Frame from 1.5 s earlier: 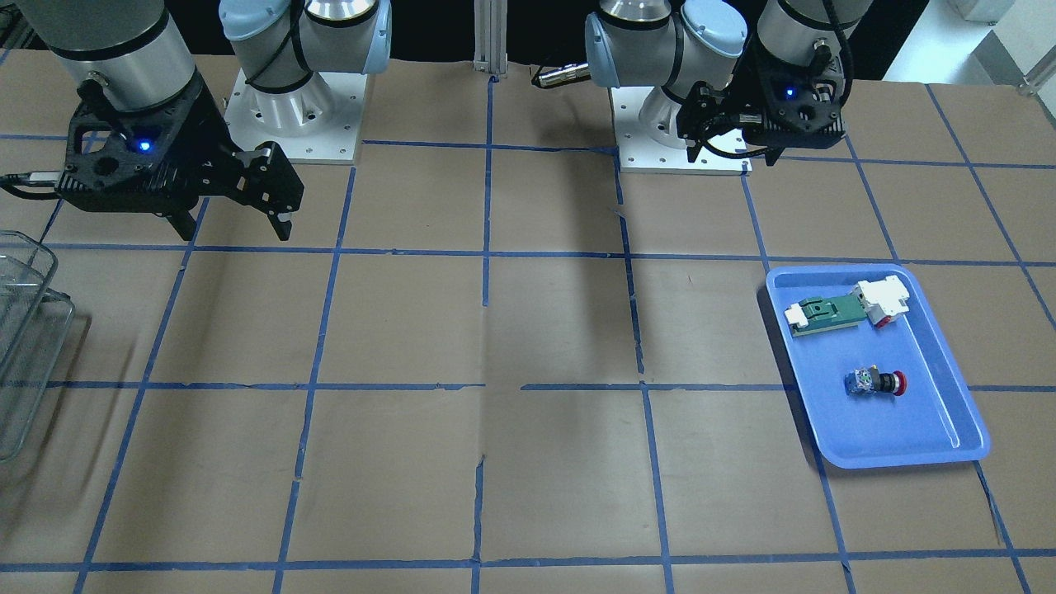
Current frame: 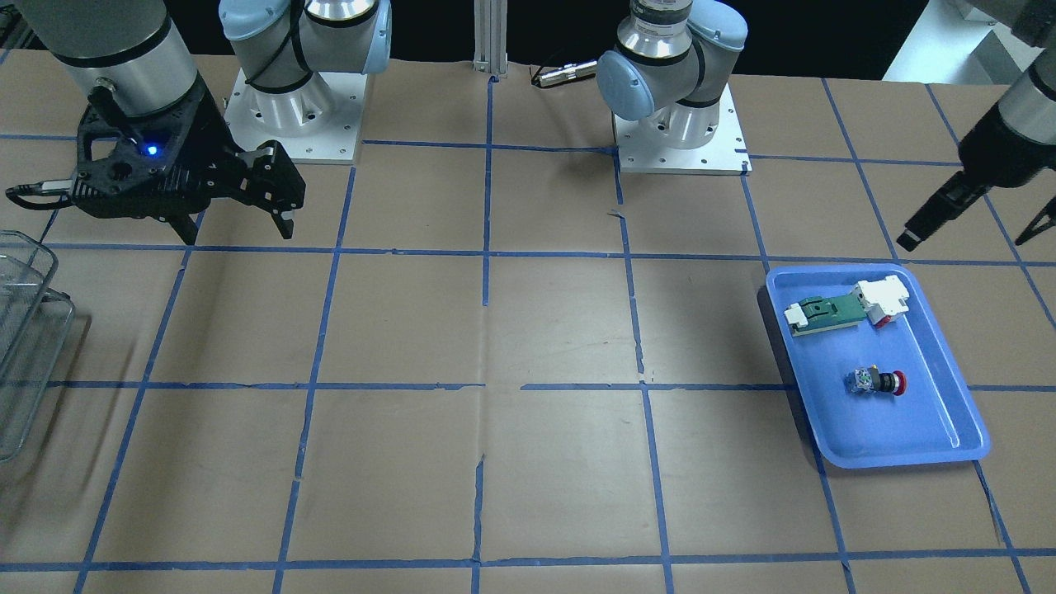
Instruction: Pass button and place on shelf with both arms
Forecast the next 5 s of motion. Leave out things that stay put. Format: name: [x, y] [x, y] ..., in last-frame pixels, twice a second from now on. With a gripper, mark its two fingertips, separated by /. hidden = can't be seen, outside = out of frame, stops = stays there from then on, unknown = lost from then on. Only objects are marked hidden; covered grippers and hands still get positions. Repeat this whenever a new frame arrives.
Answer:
robot's left gripper: [944, 214]/[904, 246] [988, 242]/[981, 289] [972, 308]/[984, 361] [940, 346]/[959, 399] [914, 359]/[937, 410] [897, 364]/[919, 415] [881, 369]/[904, 420] [877, 369]/[899, 420] [877, 375]/[895, 415] [877, 380]/[887, 402] [883, 368]/[893, 393]
robot's right gripper: [285, 236]/[197, 241] [284, 235]/[196, 241] [283, 231]/[194, 240] [283, 225]/[192, 237] [286, 239]/[198, 252] [295, 248]/[210, 269] [301, 253]/[218, 285] [301, 263]/[217, 295] stops

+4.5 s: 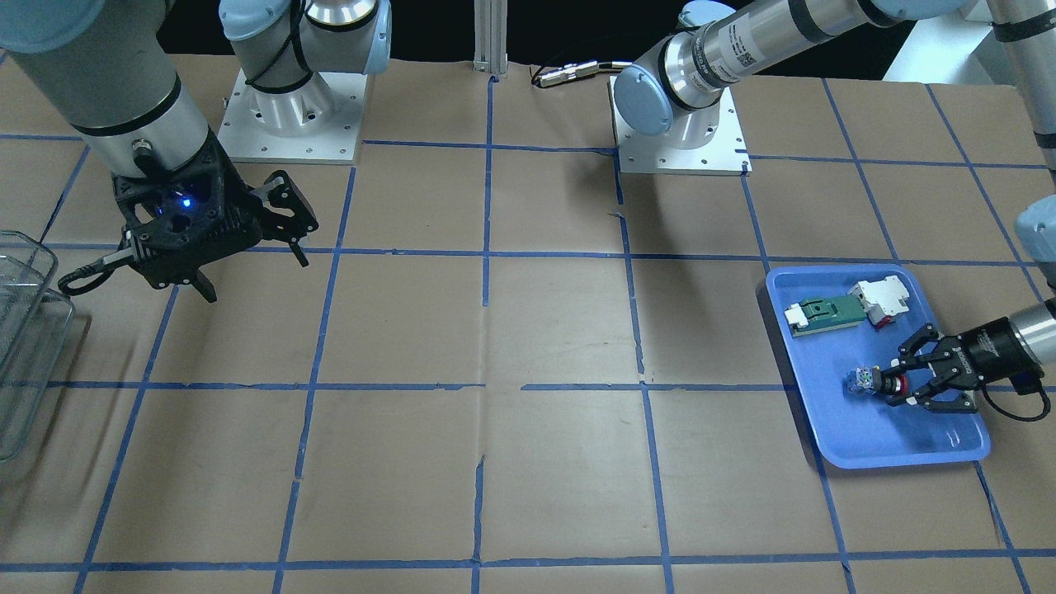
red-capped push button: [876, 381] [858, 376] [829, 370] [666, 356] [538, 325] [444, 288] [413, 261] [403, 248] [398, 239] [395, 232] [396, 227]
robot's left gripper: [877, 379]/[887, 402] [883, 368]/[893, 392] [832, 370]/[841, 399] [682, 359]/[690, 391] [527, 321]/[532, 354] [460, 286]/[461, 319] [426, 258]/[427, 290] [416, 244]/[416, 276] [414, 237]/[414, 269] stops
robot's right gripper: [300, 264]/[217, 296] [303, 259]/[219, 293] [302, 232]/[220, 276] [327, 208]/[268, 271] [336, 191]/[309, 260] [335, 186]/[329, 254] [357, 199]/[349, 269] [360, 203]/[349, 274] [381, 201]/[369, 272] [392, 200]/[383, 265] [394, 214]/[389, 253]

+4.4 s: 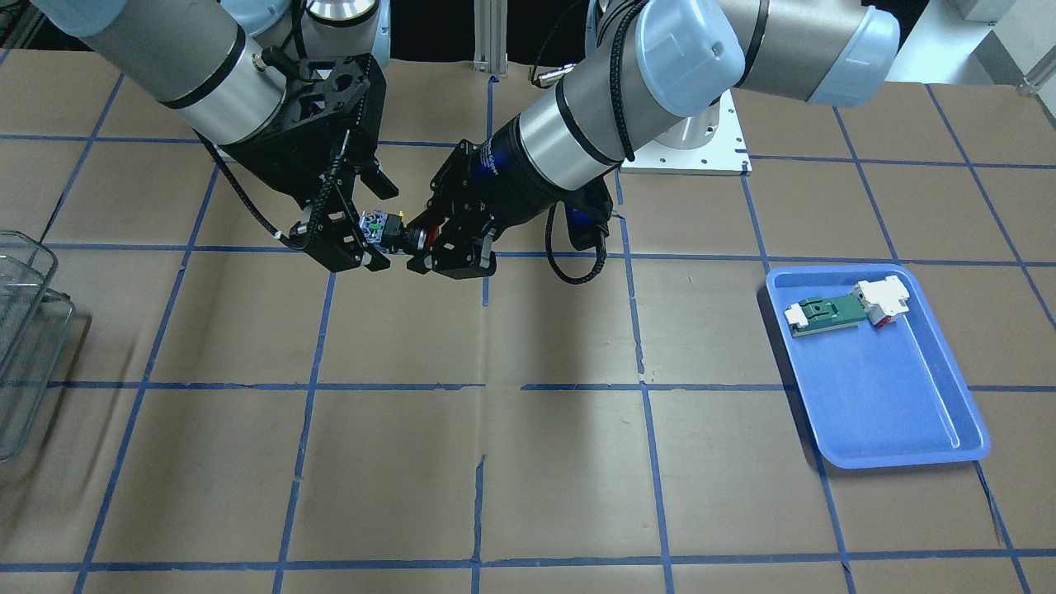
red-capped push button: [394, 233] [395, 228] [374, 232] [311, 252] [248, 273] hidden hidden hidden hidden hidden hidden
robot's left gripper: [414, 236]/[414, 268] [413, 233]/[413, 265] [417, 235]/[417, 269] [425, 209]/[427, 282] [507, 258]/[510, 327] [704, 275]/[691, 336] [821, 218]/[768, 258] [814, 189]/[742, 206] [799, 187]/[724, 195] [794, 186]/[719, 190] [793, 185]/[719, 188]
robot's right gripper: [391, 199]/[381, 267] [394, 215]/[389, 254] [394, 216]/[390, 250] [386, 222]/[381, 256] [261, 260]/[247, 294] [87, 270]/[69, 303] outside outside outside [98, 202]/[40, 270] [276, 181]/[209, 238]

